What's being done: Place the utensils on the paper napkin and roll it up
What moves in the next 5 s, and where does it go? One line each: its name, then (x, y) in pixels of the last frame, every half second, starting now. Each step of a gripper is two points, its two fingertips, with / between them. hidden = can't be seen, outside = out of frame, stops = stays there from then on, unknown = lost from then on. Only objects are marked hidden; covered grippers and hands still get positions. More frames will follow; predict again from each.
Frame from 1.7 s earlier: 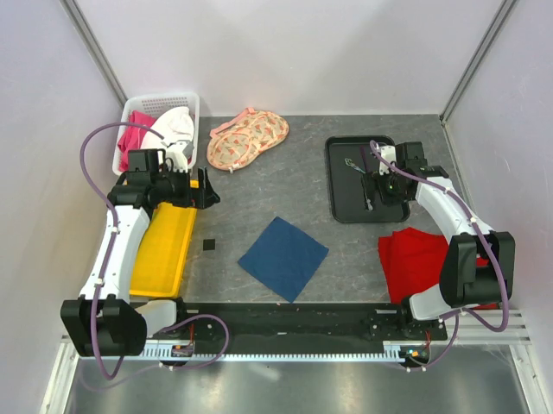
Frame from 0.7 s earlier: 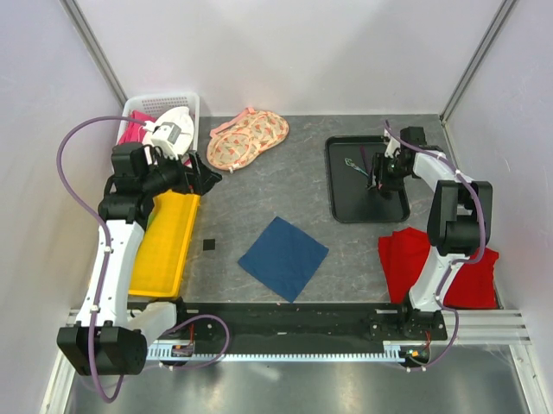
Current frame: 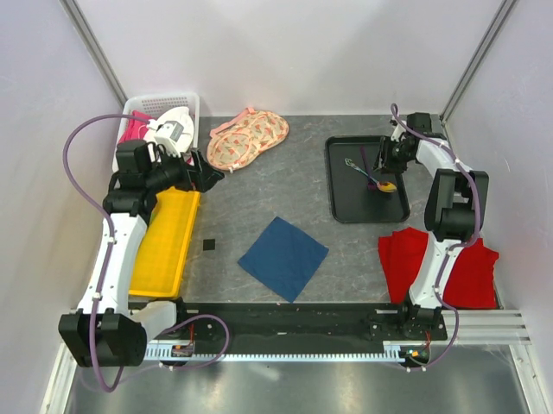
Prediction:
purple fork: (367, 168) (367, 168) (368, 168) (370, 167) (372, 166) (372, 166) (372, 166) (372, 166) (372, 166) (377, 144) (312, 195)
robot's left gripper: (201, 170)/(223, 174) (202, 173)/(223, 176) (203, 176)/(224, 178) (204, 177)/(225, 179) (204, 177)/(225, 179) (203, 175)/(224, 177) (204, 173)/(225, 175) (204, 173)/(225, 175) (204, 173)/(225, 175) (200, 159)/(222, 163) (225, 171)/(238, 182)
robot's right gripper: (373, 171)/(381, 172) (370, 168)/(376, 170) (365, 164)/(370, 165) (369, 163)/(371, 163) (373, 161)/(373, 161) (378, 149)/(378, 149) (373, 151)/(382, 149) (367, 164)/(375, 162) (370, 166)/(370, 166) (372, 140)/(372, 140) (319, 193)/(319, 193)

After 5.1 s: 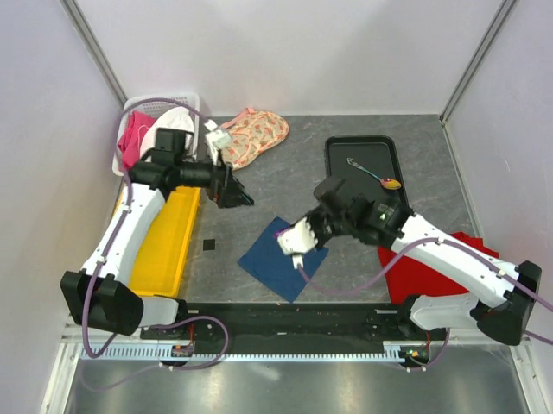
purple fork: (304, 221) (302, 224) (291, 220) (276, 200) (268, 190) (267, 193) (271, 198) (277, 222) (280, 238) stops
robot's left gripper: (244, 189)/(254, 202) (270, 246)/(274, 255) (278, 261)/(278, 261) (277, 237)/(277, 237) (276, 225)/(276, 225) (275, 227)/(275, 227) (274, 229)/(276, 229) (220, 215)/(240, 212) (215, 214)/(234, 209) (216, 211)/(234, 204) (215, 210)/(233, 203)
robot's right gripper: (307, 217)/(307, 217) (292, 232)/(292, 232) (295, 237)/(282, 218) (308, 182)/(326, 167) (278, 192)/(288, 194) (261, 187)/(267, 188) (265, 190)/(265, 190) (277, 213)/(277, 213) (280, 232)/(280, 232) (276, 229)/(276, 229) (276, 232)/(279, 232)

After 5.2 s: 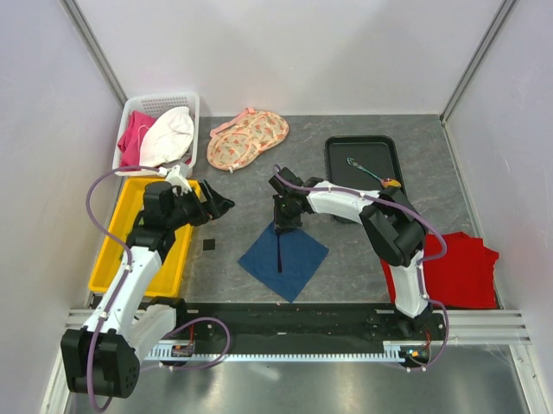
shiny iridescent spoon: (376, 175) (376, 175) (376, 175) (376, 175) (376, 175) (372, 176) (360, 172) hidden hidden (283, 228) (274, 205)
robot's left gripper: (215, 209)/(233, 202) (217, 209)/(234, 203) (223, 210)/(239, 206) (228, 210)/(242, 207) (230, 211)/(244, 209) (230, 210)/(244, 207) (229, 191)/(243, 192) (263, 223)/(269, 230) (282, 254)/(283, 257) (282, 246)/(282, 246) (275, 217)/(275, 217)
robot's right gripper: (276, 232)/(279, 232) (272, 217)/(285, 217) (342, 170)/(357, 161) (365, 171)/(373, 164) (369, 178)/(375, 172) (372, 179)/(372, 179) (354, 173)/(354, 173) (305, 221)/(305, 221) (291, 233)/(291, 233) (293, 223)/(293, 194) (291, 183)/(308, 180)

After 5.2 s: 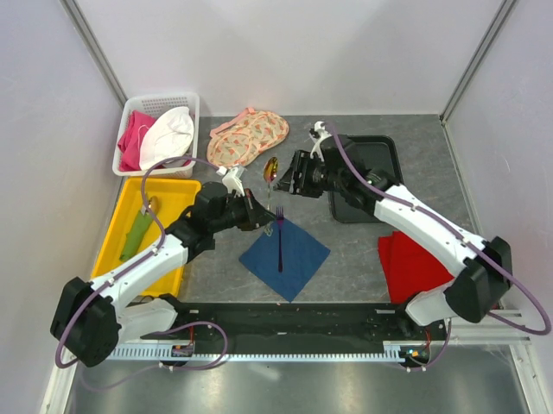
shiny iridescent spoon: (270, 194) (271, 193) (271, 195) (272, 196) (281, 200) (295, 218) (291, 230) (288, 236) stops
robot's left gripper: (276, 216)/(276, 216) (279, 214)/(279, 214) (279, 217)/(279, 217) (279, 219)/(279, 219) (277, 221)/(282, 219) (232, 211)/(249, 204) (232, 210)/(249, 203) (233, 207)/(249, 200) (232, 209)/(248, 201) (233, 210)/(249, 203) (231, 205)/(248, 219)
robot's right gripper: (275, 187)/(288, 189) (268, 188)/(276, 190) (268, 188)/(273, 189) (270, 188)/(271, 189) (271, 188)/(271, 188) (295, 210)/(295, 210) (292, 228)/(292, 228) (288, 231)/(288, 231) (286, 230)/(286, 230) (281, 229)/(289, 232) (285, 209)/(295, 210)

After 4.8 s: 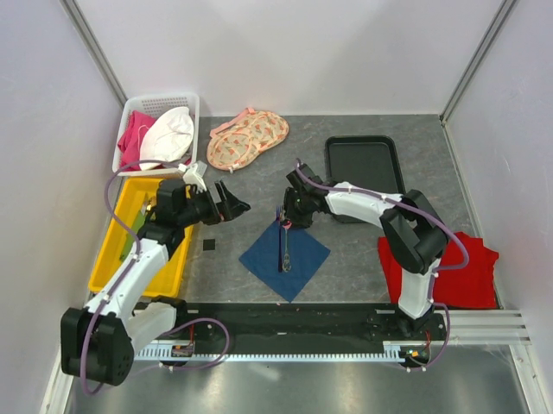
robot's left gripper: (230, 210)/(248, 206) (264, 261)/(264, 286) (288, 300)/(281, 314) (293, 297)/(289, 308) (296, 296)/(293, 303) (294, 298)/(294, 298) (291, 269)/(291, 269) (292, 260)/(292, 260) (291, 256)/(291, 256) (292, 254)/(292, 254) (294, 260)/(293, 261)
robot's right gripper: (280, 224)/(291, 227) (290, 225)/(295, 224) (292, 245)/(295, 245) (293, 251)/(296, 251) (293, 252)/(296, 252) (292, 251)/(296, 252) (300, 238)/(303, 238) (304, 251)/(305, 251) (300, 258)/(301, 258) (296, 267)/(297, 267) (296, 266)/(296, 266)

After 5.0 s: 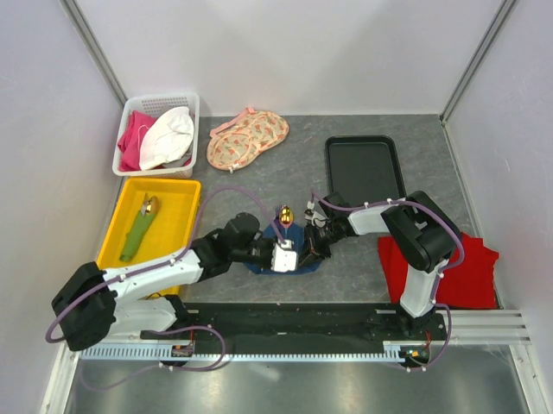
robot's left gripper: (293, 256)/(293, 257) (290, 271)/(290, 271) (290, 268)/(290, 268) (286, 269)/(286, 269) (281, 270)/(281, 270) (278, 271)/(278, 271) (266, 270)/(266, 270) (290, 261)/(290, 262) (289, 246)/(290, 247) stops
robot's right gripper: (296, 266)/(296, 266) (296, 265)/(296, 265) (296, 264)/(296, 264) (296, 264)/(296, 264) (296, 263)/(297, 263) (297, 263)/(297, 263) (297, 262)/(297, 262) (297, 259)/(298, 259) (297, 255)/(298, 256) stops

